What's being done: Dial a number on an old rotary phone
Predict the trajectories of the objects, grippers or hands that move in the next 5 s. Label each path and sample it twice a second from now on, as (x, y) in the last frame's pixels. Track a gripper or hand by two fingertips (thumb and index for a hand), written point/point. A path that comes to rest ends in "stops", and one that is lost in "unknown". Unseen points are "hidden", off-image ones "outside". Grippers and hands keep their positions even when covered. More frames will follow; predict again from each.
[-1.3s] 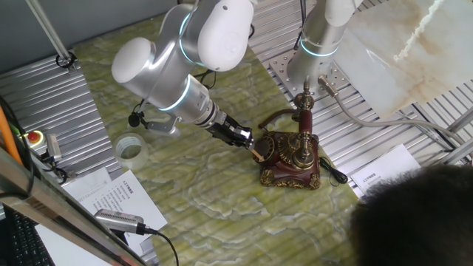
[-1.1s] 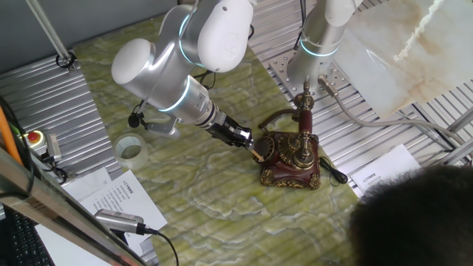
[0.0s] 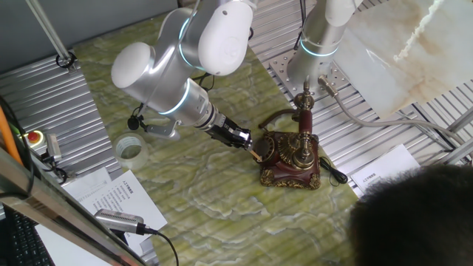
short wooden pencil: (252, 152) (251, 152) (251, 151) (250, 151) (249, 151) (248, 151) (248, 151) (247, 151) (243, 149) (242, 149) (233, 137)
gripper: (249, 147)/(247, 147) (248, 147)/(247, 147) (248, 146)/(246, 146) (247, 146)/(245, 146) (246, 146)/(245, 146) (245, 146)/(244, 145) (245, 146)/(243, 146) (244, 146)/(242, 146) (240, 145)/(239, 144) (240, 144)/(238, 144) (230, 131)/(228, 131)

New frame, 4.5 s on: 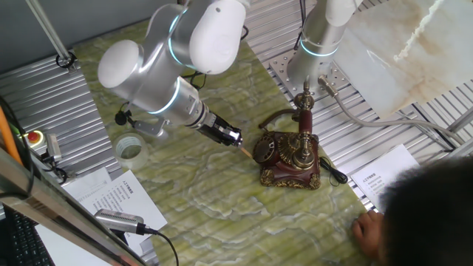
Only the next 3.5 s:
short wooden pencil: (242, 149) (233, 137) (227, 128) (218, 118) (212, 110) (213, 119) (230, 126) (230, 129)
human hand: (356, 222)/(362, 214) (356, 222)/(362, 214) (355, 222)/(362, 214) (355, 222)/(362, 215) (354, 222)/(360, 216) (354, 224)/(358, 218) (350, 216)/(353, 208) (332, 205)/(335, 197)
gripper: (240, 144)/(238, 144) (230, 131)/(228, 131) (222, 121)/(220, 120) (216, 113)/(214, 112) (212, 105)/(211, 103) (211, 103)/(209, 100) (214, 105)/(206, 94) (213, 104)/(206, 95)

